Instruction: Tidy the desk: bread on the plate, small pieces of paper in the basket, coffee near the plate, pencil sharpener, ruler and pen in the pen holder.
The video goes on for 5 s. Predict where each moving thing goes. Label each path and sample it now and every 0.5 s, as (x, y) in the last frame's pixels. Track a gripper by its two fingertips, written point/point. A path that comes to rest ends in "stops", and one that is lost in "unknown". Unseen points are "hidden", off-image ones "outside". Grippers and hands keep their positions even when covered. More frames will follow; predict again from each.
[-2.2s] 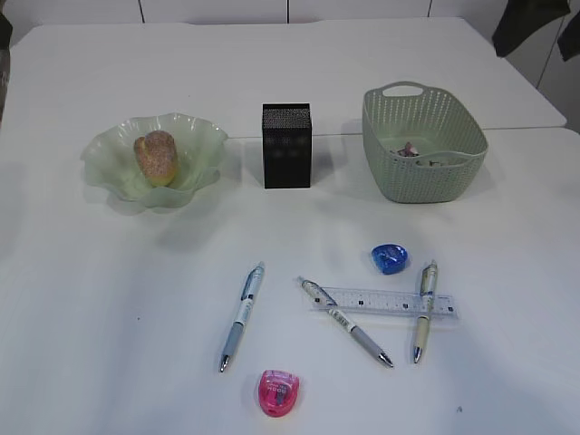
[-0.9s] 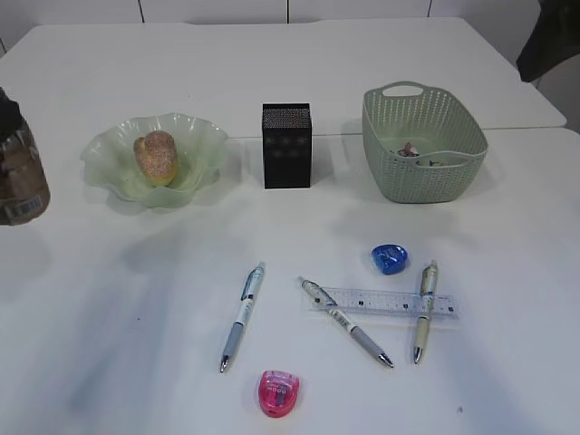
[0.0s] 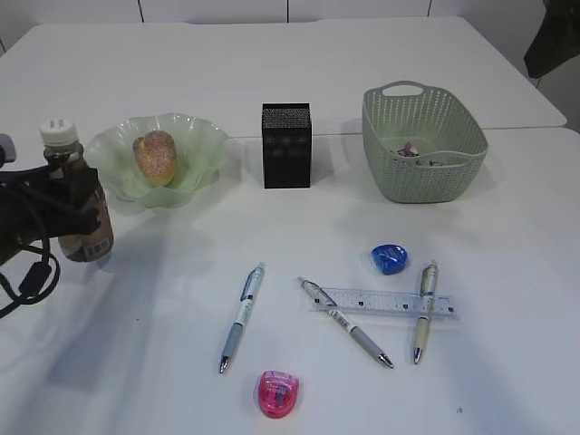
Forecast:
brown coffee bottle with white cap: (78, 196) (95, 193) (101, 203) stops
robot's left gripper: (80, 177)/(103, 181) (99, 174)/(122, 177) (105, 185)/(127, 188) (106, 186)/(128, 189) (97, 185)/(127, 188) (94, 184)/(129, 188) (76, 139)/(113, 142) (57, 101)/(98, 106) outside/(23, 56) outside outside
robot's right gripper: (533, 66)/outside (537, 62)/outside (539, 60)/outside (538, 59)/outside (538, 58)/outside (538, 57)/outside (538, 59)/outside (538, 59)/outside (549, 85)/outside (523, 95)/outside (517, 94)/(578, 101)

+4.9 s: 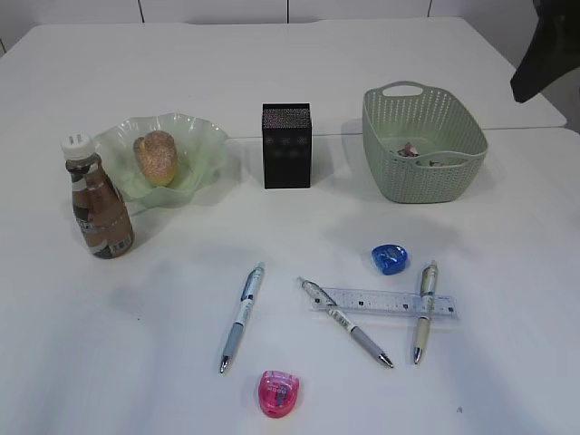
robot's right gripper: (519, 91)/outside (482, 136)/(540, 144) (442, 177)/(497, 187) (381, 197)/(428, 197) (378, 214)/(423, 211) (375, 236)/(418, 232) (370, 248)/(413, 241) (370, 262)/(412, 255) stops

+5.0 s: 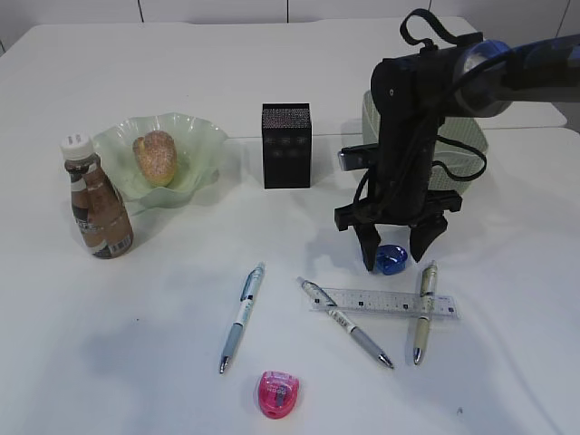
blue pencil sharpener: (390, 259) (390, 259) (390, 259) (391, 259) (392, 259) (392, 259) (379, 240) (362, 212) (341, 151) (329, 111) (314, 82)
robot's right gripper: (370, 266)/(412, 258) (367, 268)/(409, 260) (366, 266)/(407, 259) (370, 271)/(411, 263) (376, 270)/(406, 264) (377, 270)/(405, 264) (365, 246)/(393, 242) (350, 225)/(378, 222) (325, 154)/(353, 153) (315, 119)/(343, 120) (299, 77)/(326, 78)

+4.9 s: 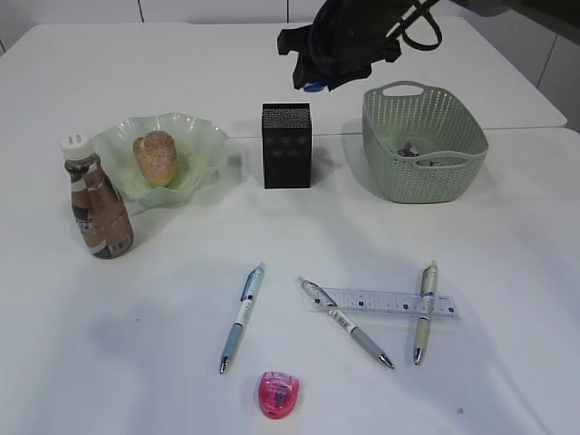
robot's right gripper: (301, 84)/(328, 85) (293, 87)/(318, 88) (286, 97)/(310, 98) (281, 102)/(305, 103) (280, 104)/(304, 105) (274, 104)/(300, 104) (272, 108)/(301, 107) (268, 83)/(298, 81) (306, 30)/(342, 25) outside (450, 157)/(503, 157)

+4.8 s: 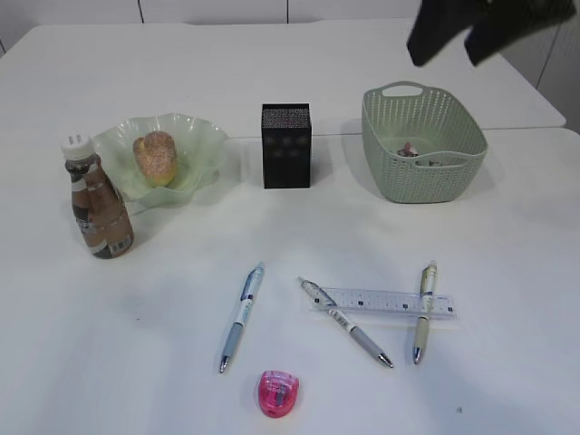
robot's right gripper: (415, 47)/(466, 47) (453, 271)/(508, 276) (481, 293)/(542, 300) (407, 328)/(469, 337) (308, 369)/(363, 378) (280, 370)/(324, 372) (274, 373)/(317, 377) (261, 379)/(320, 389) (239, 369)/(297, 381) (248, 389)/(307, 400) (248, 401)/(306, 413)

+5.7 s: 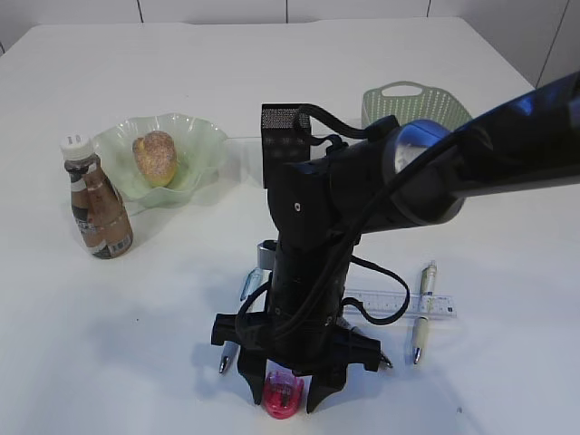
pink pencil sharpener: (283, 394) (291, 396) (320, 400) (296, 332) (282, 246) hidden hidden hidden hidden hidden hidden
robot's right gripper: (255, 401)/(305, 409) (268, 404)/(304, 407) (296, 416)/(332, 408) (278, 348)/(311, 336) (265, 258)/(296, 247) (286, 167)/(316, 161) (313, 110)/(341, 106) (284, 90)/(310, 86) (281, 89)/(305, 85) (275, 103)/(297, 99) (273, 102)/(295, 98)

